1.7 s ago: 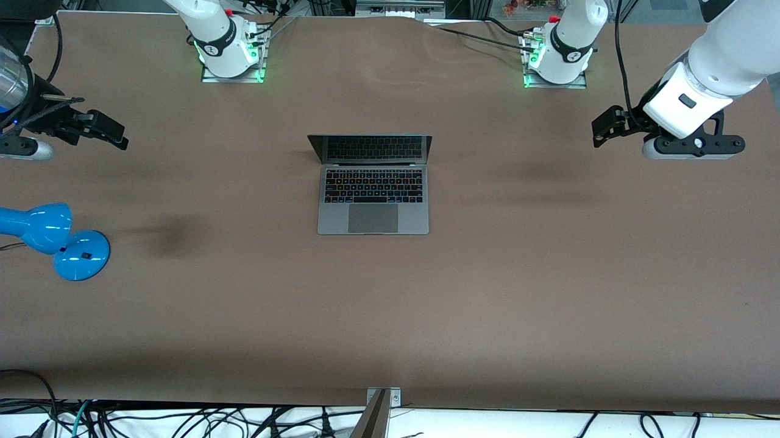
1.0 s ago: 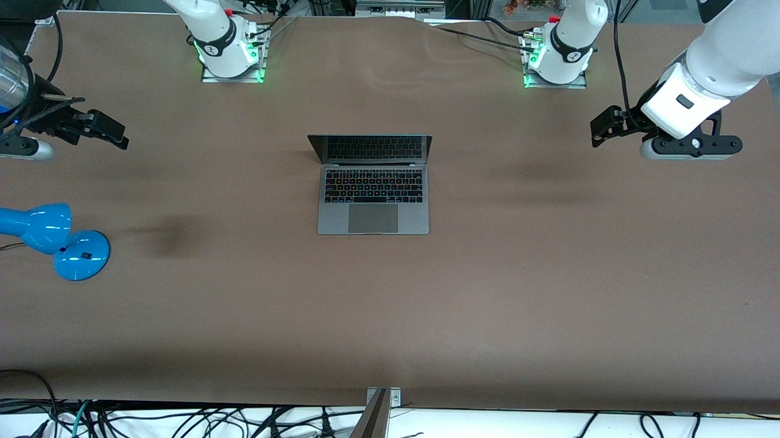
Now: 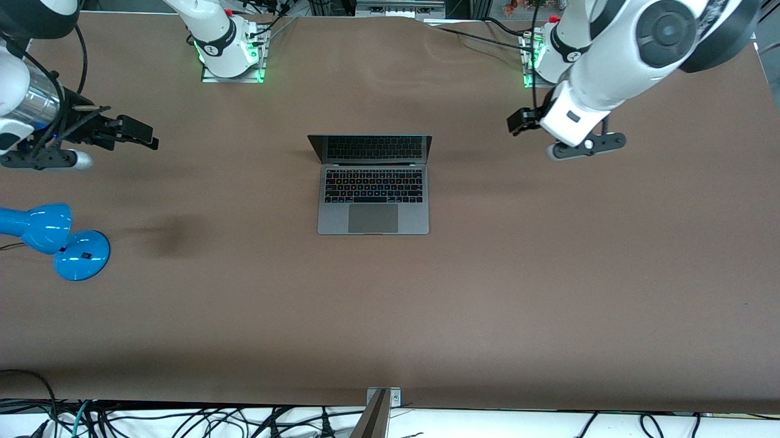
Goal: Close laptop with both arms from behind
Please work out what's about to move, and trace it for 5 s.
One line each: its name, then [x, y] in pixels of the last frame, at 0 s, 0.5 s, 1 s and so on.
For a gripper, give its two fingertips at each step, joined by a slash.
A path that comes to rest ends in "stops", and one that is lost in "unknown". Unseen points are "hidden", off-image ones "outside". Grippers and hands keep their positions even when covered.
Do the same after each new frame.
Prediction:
robot's left gripper: [515, 132]/[556, 125] [478, 126]/[518, 118] [455, 111]/[486, 105] [443, 96]/[450, 94] [424, 103]/[424, 103] [419, 118]/[419, 118] [421, 130]/[422, 130] [421, 144]/[421, 144] [420, 157]/[420, 157] [422, 168]/[422, 168] [423, 184]/[424, 184]
robot's right gripper: [115, 146]/[155, 145] [165, 138]/[197, 132] [223, 128]/[252, 116] [275, 112]/[286, 109] [306, 107]/[309, 106] [318, 117]/[318, 117] [319, 129]/[320, 129] [318, 135]/[318, 135] [317, 149]/[318, 149] [319, 162]/[319, 162] [321, 179]/[321, 179]

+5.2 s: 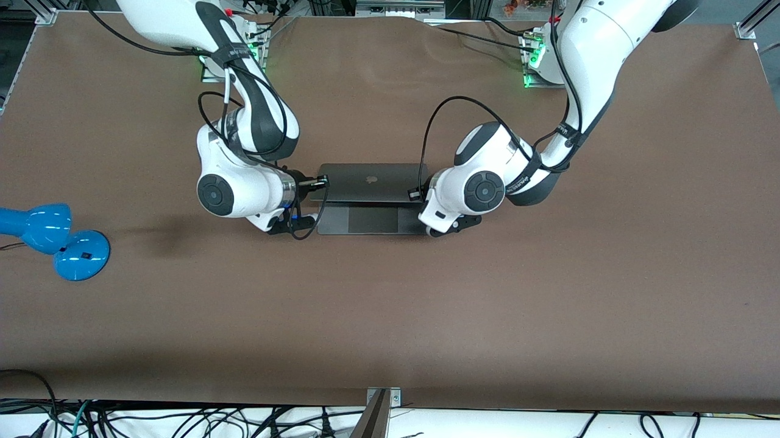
robot's left gripper: [423, 188]/[424, 188] [422, 202]/[423, 201] [425, 210]/[425, 210] [426, 215]/[426, 215] [427, 217]/[427, 217] [426, 218]/[426, 218] [426, 218]/[426, 218] [422, 229]/[442, 221] [447, 221]/[481, 209] [501, 194]/[542, 185] [547, 167]/[593, 162]
robot's right gripper: [321, 184]/[322, 184] [318, 202]/[319, 202] [319, 210]/[320, 210] [320, 221]/[320, 220] [321, 225]/[321, 224] [320, 226]/[325, 225] [301, 237]/[329, 229] [232, 226]/[267, 217] [127, 203]/[172, 196] [61, 163]/[110, 162] [46, 142]/[94, 143]

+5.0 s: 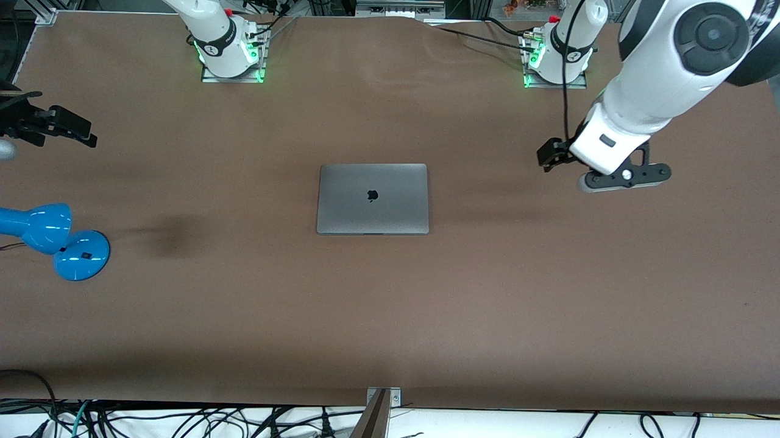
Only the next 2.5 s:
robot's left gripper: [547, 167]/[593, 162] [595, 143]/[643, 142] [607, 128]/[654, 129] [601, 129]/[648, 130] [610, 130]/[658, 130] [628, 131]/[677, 130]
robot's right gripper: [46, 142]/[94, 143] [51, 152]/[97, 155] [51, 157]/[98, 161] [66, 158]/[113, 161] stops

